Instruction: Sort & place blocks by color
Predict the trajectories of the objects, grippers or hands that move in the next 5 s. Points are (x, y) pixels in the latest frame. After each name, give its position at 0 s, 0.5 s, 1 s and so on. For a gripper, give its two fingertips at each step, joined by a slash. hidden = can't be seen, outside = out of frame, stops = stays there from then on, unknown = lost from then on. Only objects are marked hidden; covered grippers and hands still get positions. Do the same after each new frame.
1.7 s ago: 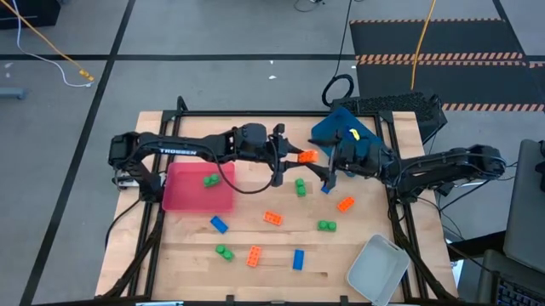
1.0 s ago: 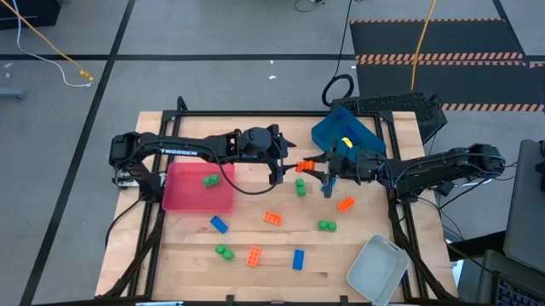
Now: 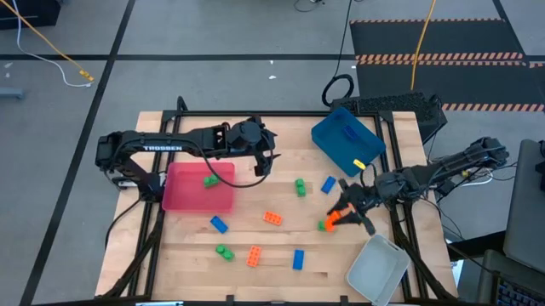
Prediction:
orange block: (332, 220) (347, 240) (361, 253) (370, 258) (376, 260) (378, 260) (374, 264) stops
robot's left gripper: (277, 135)/(280, 153) (278, 133)/(283, 151) (287, 153)/(291, 171) (290, 181)/(293, 199) (286, 192)/(290, 210) (283, 198)/(287, 215) (285, 200)/(290, 217) (286, 200)/(290, 217) (286, 183)/(291, 202) (286, 160)/(293, 179) (277, 149)/(283, 166)
robot's right gripper: (332, 222)/(329, 215) (347, 242)/(343, 237) (357, 253)/(354, 248) (365, 258)/(362, 253) (369, 261)/(366, 256) (373, 260)/(371, 255) (373, 262)/(371, 252) (376, 266)/(372, 255) (336, 231)/(330, 214) (314, 196)/(314, 178) (312, 183)/(312, 168)

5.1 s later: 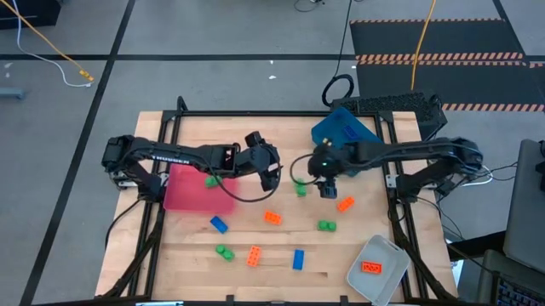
robot's left gripper: (276, 148)/(283, 166) (263, 154)/(268, 171) (263, 155)/(268, 172) (263, 155)/(269, 172) (264, 155)/(270, 173) (264, 155)/(270, 173) (264, 156)/(270, 173) (264, 156)/(270, 173) (265, 155)/(271, 173) (272, 154)/(278, 171) (282, 168)/(285, 185)
robot's right gripper: (313, 184)/(312, 169) (322, 188)/(319, 174) (330, 189)/(325, 175) (330, 190)/(325, 176) (327, 188)/(325, 181) (321, 182)/(320, 178) (330, 141)/(332, 136) (346, 140)/(348, 136) (339, 143)/(348, 129) (320, 151)/(326, 136) (318, 189)/(319, 174)

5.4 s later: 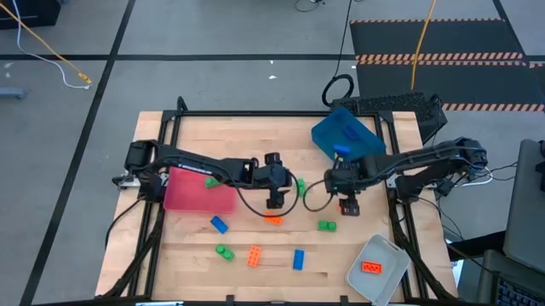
robot's left gripper: (288, 172)/(289, 189) (279, 171)/(280, 190) stops
robot's right gripper: (340, 203)/(340, 188) (353, 209)/(351, 194) (351, 209)/(349, 195) (345, 208)/(345, 193) (342, 208)/(342, 197) (343, 206)/(343, 205) (343, 207)/(343, 207) (340, 211)/(340, 210) (338, 215)/(337, 199) (341, 216)/(340, 202) (342, 213)/(341, 206)

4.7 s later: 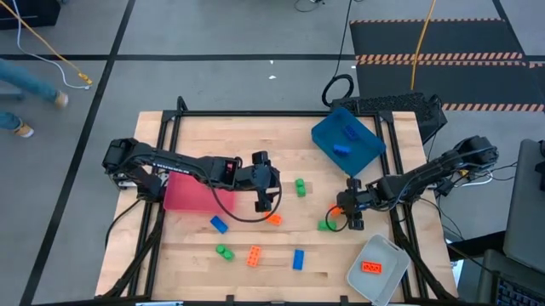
orange block: (337, 210) (339, 210) (365, 246) (372, 250) (377, 253) (382, 257) stops
robot's left gripper: (280, 172)/(281, 191) (279, 172)/(281, 191) (279, 172)/(281, 191) (279, 171)/(280, 190) (276, 172)/(278, 191) (278, 174)/(281, 193) (279, 176)/(281, 195) (270, 190)/(272, 208) (241, 209)/(245, 226) (229, 246)/(228, 265) (221, 260)/(218, 275)
robot's right gripper: (341, 213)/(341, 205) (344, 214)/(343, 207) (374, 249)/(372, 243) (387, 258)/(386, 251) (386, 258)/(384, 246) (385, 258)/(383, 245) (362, 254)/(357, 242) (335, 219)/(333, 206) (327, 208)/(327, 196) (327, 205)/(326, 193) (325, 200)/(325, 188)

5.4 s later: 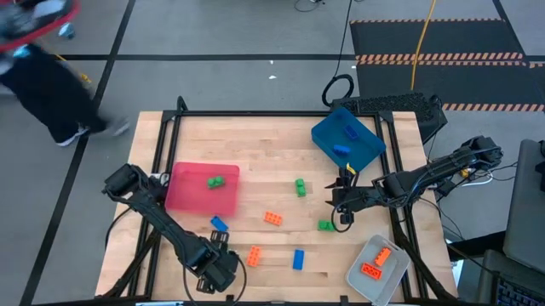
robot's left gripper: (223, 256)/(219, 272) (226, 244)/(220, 265) (222, 253)/(221, 260) (220, 220)/(220, 227) (199, 187)/(201, 194) (189, 187)/(193, 195) (189, 182)/(198, 199) (211, 191)/(216, 205) (219, 214)/(219, 225) (222, 224)/(219, 235) (217, 224)/(212, 239)

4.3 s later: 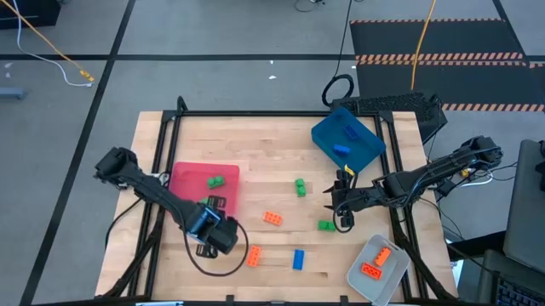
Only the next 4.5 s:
robot's left gripper: (220, 221)/(218, 232) (220, 227)/(216, 238) (220, 222)/(213, 238) (222, 224)/(213, 236) (222, 224)/(214, 236) (226, 225)/(218, 237) (226, 225)/(218, 237) (225, 224)/(217, 235) (229, 229)/(221, 241) (240, 241)/(231, 253)

